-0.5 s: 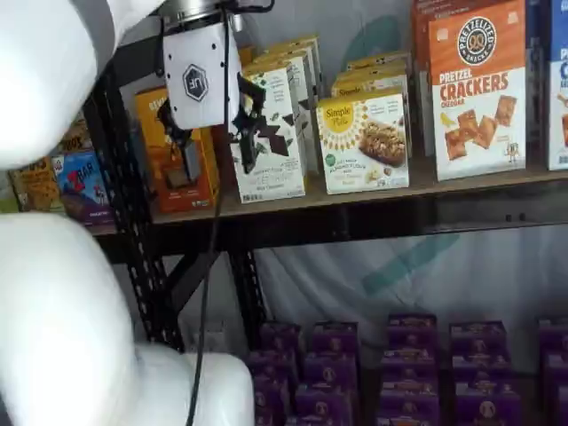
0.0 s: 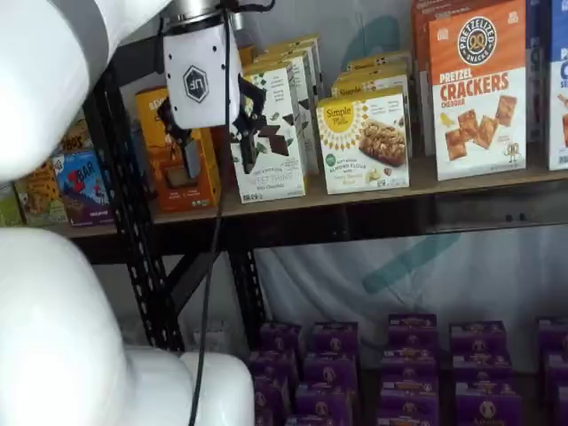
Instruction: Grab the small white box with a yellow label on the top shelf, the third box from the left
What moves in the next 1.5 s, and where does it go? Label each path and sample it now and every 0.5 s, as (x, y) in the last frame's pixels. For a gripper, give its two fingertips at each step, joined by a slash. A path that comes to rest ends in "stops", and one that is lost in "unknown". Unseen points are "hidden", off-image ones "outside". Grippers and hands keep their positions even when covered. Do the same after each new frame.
gripper: (196, 173)/(247, 169) (221, 166)/(271, 157) (245, 153)/(294, 144) (259, 142)/(307, 133)

